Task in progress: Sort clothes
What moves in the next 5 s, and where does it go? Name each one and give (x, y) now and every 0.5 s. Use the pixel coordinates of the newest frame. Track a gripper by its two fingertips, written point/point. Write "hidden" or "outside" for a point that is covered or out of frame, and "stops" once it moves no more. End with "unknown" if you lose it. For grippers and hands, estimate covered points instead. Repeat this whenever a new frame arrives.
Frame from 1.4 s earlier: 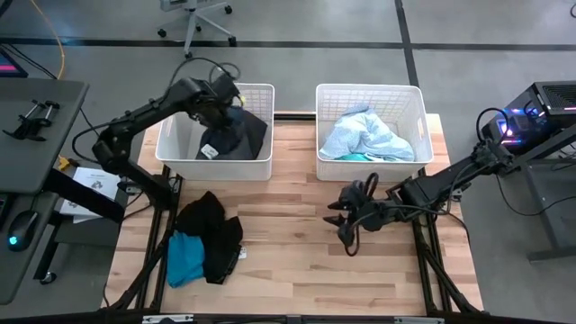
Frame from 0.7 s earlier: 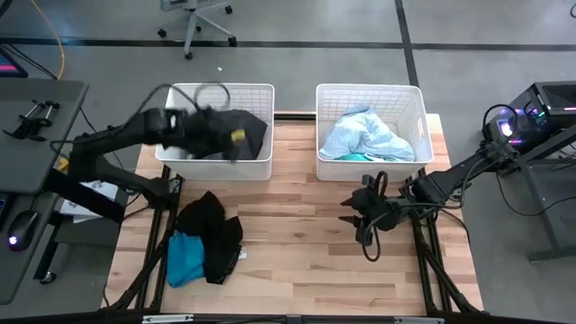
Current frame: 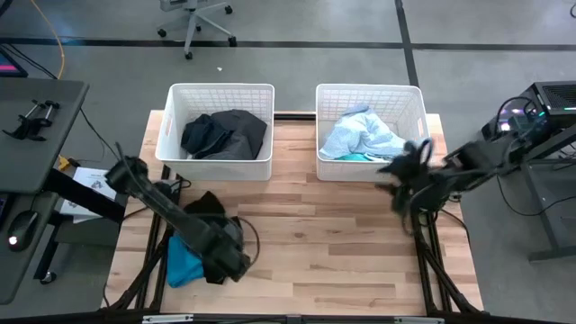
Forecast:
black garment with white tag: (222, 249) (223, 248) (223, 247) (227, 246) (246, 223) (247, 136) (216, 126) (213, 128) stops
robot's left gripper: (219, 255)/(229, 264) (238, 265)/(248, 272) (222, 259)/(235, 262) (218, 251)/(228, 255) (242, 239)/(242, 239) (234, 122)/(234, 122) (208, 108)/(212, 112) (213, 116)/(221, 122) (242, 171)/(243, 179) (212, 270)/(216, 276) (188, 261)/(201, 266)
robot's right gripper: (374, 185)/(377, 173) (381, 173)/(385, 161) (384, 175)/(387, 163) (379, 169)/(384, 158) (361, 155)/(368, 145) (333, 150)/(342, 142) (303, 180)/(310, 172) (310, 178)/(316, 169) (320, 174)/(325, 163) (320, 170)/(325, 157) (319, 180)/(322, 167)

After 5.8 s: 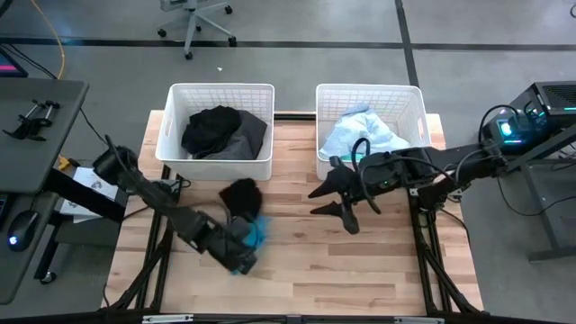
teal garment: (247, 241) (266, 224) (277, 211) (309, 163) (367, 122) (371, 130) (368, 123) stops
small black garment: (241, 199) (251, 202) (259, 204) (261, 205) (261, 205) (261, 205) (261, 205) (261, 205) (261, 205) (261, 205) (268, 217)
robot's left gripper: (247, 251)/(248, 253) (282, 226)/(283, 227) (290, 219)/(290, 220) (269, 208)/(268, 217) (245, 170)/(246, 182) (245, 203)/(246, 214) (247, 200)/(248, 210) (250, 198)/(251, 208) (256, 195)/(259, 205) (260, 208)/(264, 216) (268, 214)/(275, 223)
robot's right gripper: (311, 212)/(310, 199) (302, 220)/(298, 201) (281, 232)/(276, 217) (306, 175)/(307, 173) (387, 123)/(390, 123) (369, 144)/(378, 139) (361, 132)/(371, 127) (369, 134)/(381, 129) (381, 128)/(394, 125) (327, 189)/(330, 179) (334, 209)/(334, 198)

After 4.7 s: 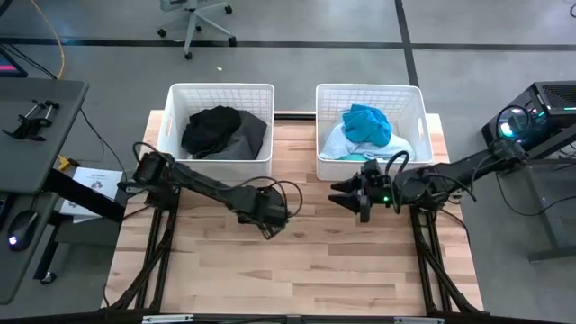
small black garment: (261, 205) (272, 225) (263, 210) (224, 142) (213, 129) stops
robot's left gripper: (260, 209)/(266, 218) (274, 230)/(275, 232) (287, 196)/(287, 196) (225, 111)/(225, 111) (217, 140)/(219, 141) (221, 116)/(227, 121) (211, 73)/(217, 79) (208, 75)/(212, 78) (215, 84)/(218, 86) (219, 89)/(222, 91) (219, 91)/(223, 93)
robot's right gripper: (329, 197)/(330, 188) (340, 225)/(338, 213) (343, 217)/(343, 205) (341, 168)/(348, 161) (335, 165)/(343, 163) (328, 172)/(336, 171) (350, 177)/(347, 172) (398, 175)/(397, 174) (426, 181)/(426, 181) (416, 198)/(416, 198) (385, 207)/(385, 207)

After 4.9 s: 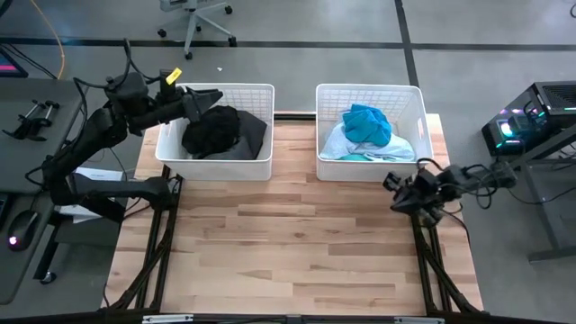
robot's left gripper: (219, 91)/(223, 93) (219, 99)/(224, 102) (196, 100)/(200, 107) (204, 130)/(202, 139) (235, 159)/(229, 164) (227, 174)/(222, 184) (216, 175)/(212, 186) (227, 188)/(225, 199) stops
robot's right gripper: (390, 209)/(390, 209) (366, 210)/(366, 210) (359, 198)/(359, 198) stops

